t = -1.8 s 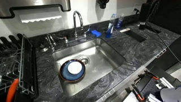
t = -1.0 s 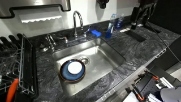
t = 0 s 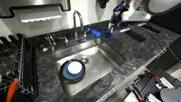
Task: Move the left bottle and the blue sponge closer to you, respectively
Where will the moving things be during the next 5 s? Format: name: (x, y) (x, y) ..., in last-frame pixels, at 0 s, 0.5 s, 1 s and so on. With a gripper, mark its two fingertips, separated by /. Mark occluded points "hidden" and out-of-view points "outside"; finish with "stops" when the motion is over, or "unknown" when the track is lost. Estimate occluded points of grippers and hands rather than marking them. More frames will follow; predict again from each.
gripper: (125, 26)/(113, 27) (126, 26)/(115, 27) (125, 28)/(115, 27) (121, 26)/(111, 25) (121, 22)/(112, 21) (117, 22)/(109, 21) (115, 23)/(107, 22) (115, 22)/(107, 21) (116, 23)/(108, 22) (116, 24)/(109, 23) (114, 24)/(111, 23)

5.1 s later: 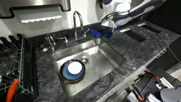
large blue dish soap bottle: (112, 26) (118, 27) (126, 28) (131, 34) (133, 34) (132, 36) (131, 39) stops
gripper: (114, 24)/(112, 23) (120, 24)/(117, 24) (127, 25)/(124, 25) (134, 32)/(130, 32) (135, 31)/(132, 31) (134, 33)/(130, 34) (133, 36)/(130, 36) (135, 35)/(129, 36) (138, 36)/(129, 37) (139, 39)/(129, 38) (141, 33)/(130, 31)

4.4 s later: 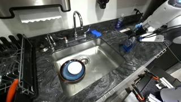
gripper: (139, 38)/(129, 38) (140, 35)/(129, 34) (139, 25)/(128, 24) (125, 22)/(115, 24) (115, 23)/(107, 26) (110, 24)/(102, 28) (103, 27)/(97, 30) (103, 28)/(98, 31) (101, 29)/(96, 32) (99, 28)/(95, 31) (98, 31)/(93, 35)

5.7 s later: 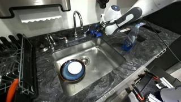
blue sponge: (96, 33) (96, 33) (96, 33) (95, 32) (96, 30) (98, 31) (104, 34) (110, 38) (115, 41) (114, 43) (114, 44)
gripper: (100, 31)/(95, 35) (99, 33)/(95, 36) (98, 33)/(96, 35) (97, 32)/(97, 33) (98, 29)/(98, 30) (100, 31)/(99, 31) (106, 34)/(106, 35) (112, 38)/(112, 39) (118, 40)/(116, 41) (119, 37)/(113, 40) (110, 31)/(104, 35)

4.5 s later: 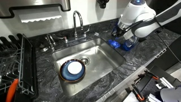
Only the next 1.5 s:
gripper: (118, 36)/(112, 40) (110, 30)/(104, 35) (103, 27)/(97, 31) (105, 22)/(99, 25)

